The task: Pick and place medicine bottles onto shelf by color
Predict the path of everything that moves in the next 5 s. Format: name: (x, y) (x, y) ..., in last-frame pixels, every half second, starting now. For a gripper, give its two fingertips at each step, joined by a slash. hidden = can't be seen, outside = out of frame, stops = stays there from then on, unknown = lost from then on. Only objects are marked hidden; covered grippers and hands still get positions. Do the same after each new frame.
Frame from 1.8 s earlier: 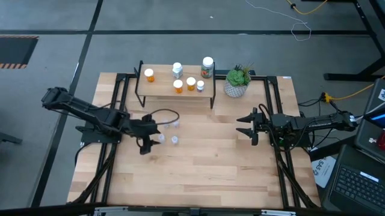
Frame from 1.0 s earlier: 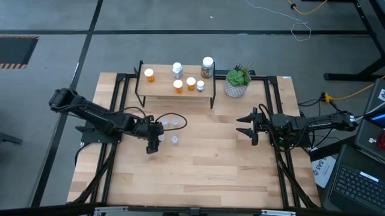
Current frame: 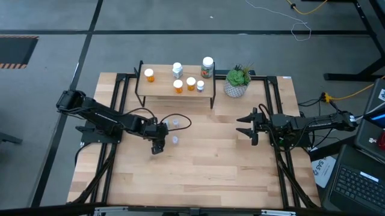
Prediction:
robot's left gripper: (163, 135)/(165, 142) (163, 132)/(164, 136) (152, 93)/(155, 97) (144, 86)/(147, 89) (144, 82)/(148, 87) (144, 72)/(150, 78) (155, 102)/(157, 109) (153, 123)/(155, 132) (161, 130)/(163, 139) (164, 131)/(165, 140) (172, 131)/(172, 141)

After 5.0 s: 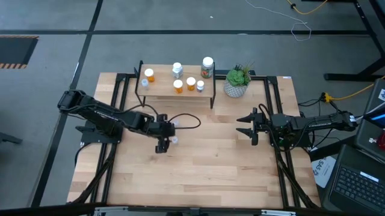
robot's left gripper: (172, 131)/(172, 141) (175, 136)/(175, 146) (177, 136)/(176, 145) (177, 137)/(177, 144) (178, 132)/(177, 137) (162, 91)/(164, 97) (158, 64)/(160, 68) (162, 63)/(165, 66) (162, 66)/(165, 69) (163, 67)/(166, 72) (163, 59)/(169, 66)

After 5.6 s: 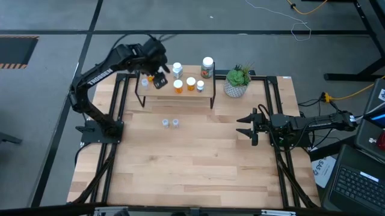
small clear bottle: (165, 124) (165, 124) (165, 124) (165, 124) (165, 124) (165, 124) (166, 124) (167, 124) (165, 122) (162, 106) (156, 89)
robot's left gripper: (157, 67)/(163, 75) (148, 87)/(152, 97) (149, 108)/(152, 116) (166, 115)/(168, 123) (165, 116)/(167, 124) (164, 117)/(167, 126) (167, 119)/(169, 127) (168, 120)/(169, 126) (168, 119)/(169, 123) (165, 103)/(167, 107) (156, 84)/(159, 88)

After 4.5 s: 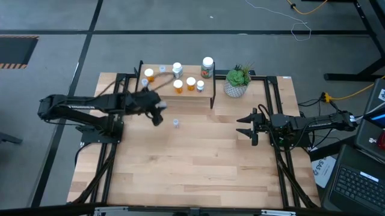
small clear bottle: (162, 106) (156, 89) hidden hidden hidden hidden (157, 84) stops
robot's left gripper: (165, 103)/(167, 107) (156, 84)/(159, 88) (158, 82)/(161, 86) (156, 74)/(162, 80) (171, 91)/(172, 99) (161, 119)/(163, 127) (168, 120)/(170, 130) (174, 121)/(176, 131) (174, 117)/(177, 127) (175, 115)/(179, 125) (177, 117)/(180, 126)

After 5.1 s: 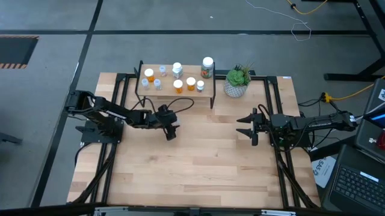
small clear bottle: (176, 123) (177, 117) (172, 99) (168, 86) stops
robot's left gripper: (178, 118)/(180, 126) (180, 119)/(182, 123) (172, 93)/(174, 97) (167, 82)/(170, 86) (169, 81)/(171, 84) (168, 80)/(171, 84) (168, 67)/(173, 74) (151, 76)/(157, 83) (138, 88)/(142, 96) (145, 101)/(146, 109) (153, 114)/(152, 122)

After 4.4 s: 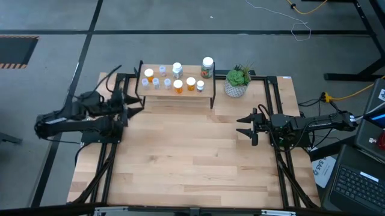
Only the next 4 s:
robot's left gripper: (142, 99)/(144, 107) (152, 112)/(151, 120) (153, 116)/(153, 124) stops

